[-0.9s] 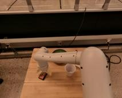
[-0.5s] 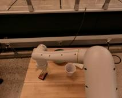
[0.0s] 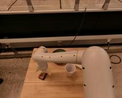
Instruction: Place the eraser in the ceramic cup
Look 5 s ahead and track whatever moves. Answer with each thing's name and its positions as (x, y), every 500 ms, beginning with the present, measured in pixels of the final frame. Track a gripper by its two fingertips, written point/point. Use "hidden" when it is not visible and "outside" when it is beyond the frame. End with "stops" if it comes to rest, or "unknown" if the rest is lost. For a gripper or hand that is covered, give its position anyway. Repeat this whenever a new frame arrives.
black and orange packaged eraser: (43, 76) (43, 76) (43, 76) (43, 76) (44, 73) (46, 69) (52, 66) (59, 64) (62, 66) (67, 68) (68, 68)
robot's right gripper: (48, 74)/(35, 72) (48, 74)/(35, 73) (46, 73)/(39, 73) (43, 72)/(42, 72) (44, 70)/(43, 70) (46, 66)/(45, 66) (52, 63)/(51, 63) (60, 60)/(59, 60) (63, 63)/(62, 63) (71, 67)/(64, 64) (76, 68)/(63, 62)

